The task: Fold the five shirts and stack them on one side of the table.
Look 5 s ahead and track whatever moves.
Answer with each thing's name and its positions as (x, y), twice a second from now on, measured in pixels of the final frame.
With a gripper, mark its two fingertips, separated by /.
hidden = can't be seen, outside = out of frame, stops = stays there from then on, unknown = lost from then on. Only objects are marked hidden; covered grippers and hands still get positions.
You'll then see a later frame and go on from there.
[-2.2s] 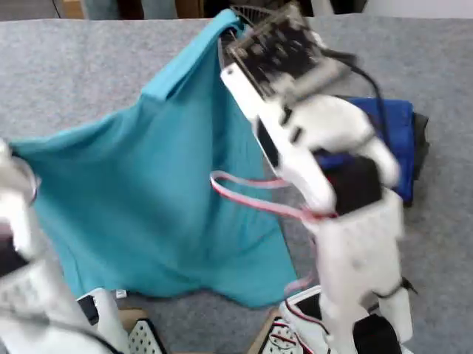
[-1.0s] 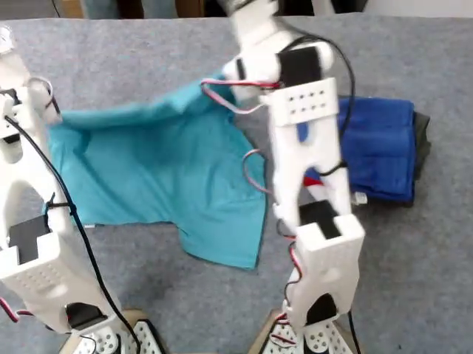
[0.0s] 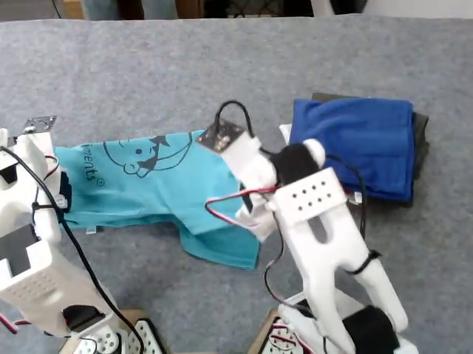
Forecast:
left gripper: (64, 211)/(68, 209) (63, 211)/(68, 208) (48, 206)/(57, 202) (47, 177)/(60, 170) (63, 157)/(73, 151) (69, 155)/(75, 151) stops
right gripper: (252, 225)/(257, 222) (248, 251)/(255, 246) (245, 253)/(259, 244) (235, 200)/(251, 191) (236, 150)/(246, 146) (251, 136)/(258, 134) (255, 137)/(261, 135) (250, 142)/(256, 140) (256, 137)/(263, 135) (253, 135)/(259, 133) (242, 140)/(249, 138)

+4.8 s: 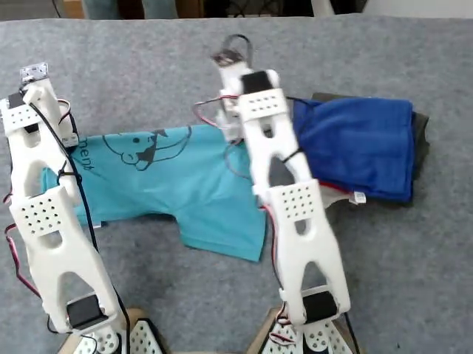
left gripper: (69, 154)/(75, 150) (69, 154)/(75, 150) (66, 179)/(72, 175) (64, 204)/(69, 200) (60, 224)/(65, 220) (49, 220)/(55, 216) (55, 199)/(61, 196) (64, 174)/(71, 171) (59, 156)/(67, 153) (52, 173)/(60, 170) (53, 191)/(60, 187)
right gripper: (234, 143)/(240, 141) (256, 134)/(262, 133) (249, 147)/(255, 145) (241, 159)/(248, 157) (236, 167)/(243, 165) (240, 159)/(247, 157) (247, 159)/(254, 157) (255, 163)/(261, 160) (255, 168)/(262, 165) (246, 209)/(257, 202) (232, 244)/(248, 232)

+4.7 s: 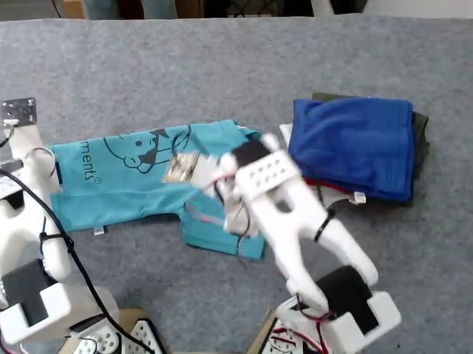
teal T-shirt: (163, 184) (163, 185) (162, 184) (161, 181) (157, 176) (154, 173) (154, 172) (154, 172) (154, 172) (145, 174) (123, 178)
left gripper: (52, 188)/(59, 184) (54, 193)/(61, 189) (54, 194)/(61, 190) (54, 194)/(61, 190) (54, 194)/(61, 190) (54, 194)/(61, 190) (54, 194)/(61, 190) (47, 194)/(59, 188) (36, 194)/(57, 185) (30, 197)/(49, 189) (15, 199)/(26, 193)
right gripper: (240, 235)/(255, 225) (226, 251)/(243, 237) (224, 248)/(233, 240) (230, 224)/(236, 219) (226, 196)/(232, 191) (216, 171)/(224, 167) (210, 153)/(223, 145) (218, 157)/(233, 148) (234, 178)/(243, 171) stops

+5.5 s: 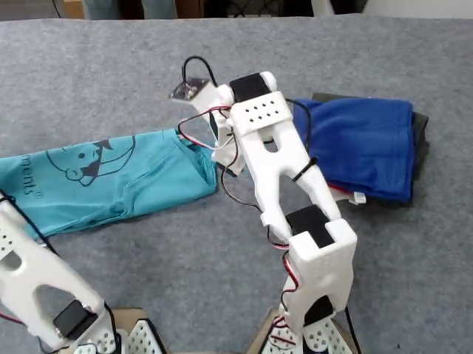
teal T-shirt: (101, 183) (120, 180) (139, 177) (156, 176) (156, 173) (156, 173) (156, 173) (156, 173) (157, 174) stops
left gripper: (0, 201)/(4, 197) (61, 179)/(65, 177) (122, 157)/(127, 157) (177, 146)/(183, 146) (189, 153)/(197, 154) (126, 96)/(152, 96) outside outside outside outside outside
right gripper: (234, 176)/(242, 170) (263, 147)/(271, 142) (292, 119)/(300, 115) (310, 102)/(319, 98) (310, 102)/(319, 98) (279, 105)/(290, 100) (180, 145)/(189, 140) (165, 160)/(173, 155) (197, 187)/(205, 182) (218, 206)/(226, 201) (204, 201)/(211, 196)

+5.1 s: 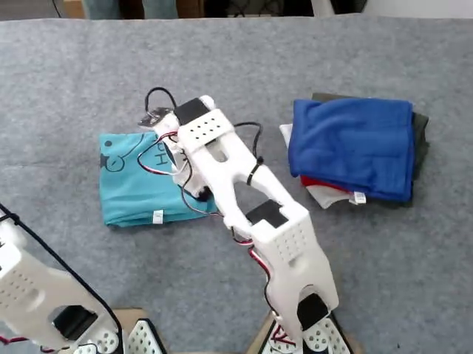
left gripper: outside (15, 203)/(21, 199) (81, 149)/(89, 145) (98, 158)/(106, 154) (78, 179)/(85, 175) (58, 200)/(64, 197) (45, 211)/(52, 208) (41, 212)/(48, 208) (52, 192)/(69, 187) (81, 168)/(112, 163) (95, 158)/(121, 153)
right gripper: (201, 200)/(208, 195) (217, 209)/(225, 204) (188, 201)/(199, 195) (207, 209)/(217, 204) (199, 202)/(217, 187) (191, 195)/(217, 170) (185, 198)/(212, 168) (181, 205)/(206, 172) (183, 205)/(211, 170) (183, 205)/(211, 170) (185, 197)/(209, 168)

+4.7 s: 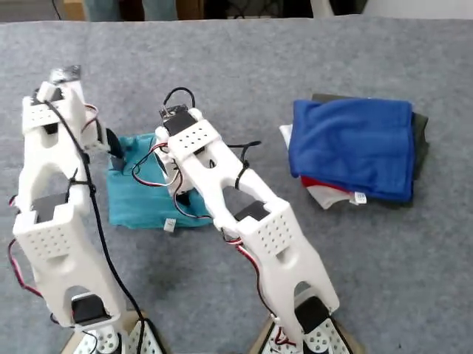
teal T-shirt: (163, 180) (164, 171) (165, 162) (181, 148) (253, 119) (322, 112) (364, 139) (367, 153) stops
left gripper: (92, 164)/(123, 159) (97, 155)/(119, 150) (102, 145)/(116, 141) (121, 132)/(127, 128) (194, 104)/(200, 100) (271, 94)/(276, 88) (310, 102)/(320, 90) (250, 91)/(264, 77) (149, 73)/(159, 69) (101, 117)/(109, 113) (106, 192)/(113, 187)
right gripper: (183, 205)/(211, 170) (187, 192)/(208, 167) (190, 179)/(205, 164) (209, 163)/(218, 157) (288, 137)/(297, 133) (362, 133)/(370, 132) (401, 151)/(412, 152) (396, 152)/(413, 155) (365, 175)/(381, 178) (320, 215)/(332, 213) (305, 221)/(316, 218)

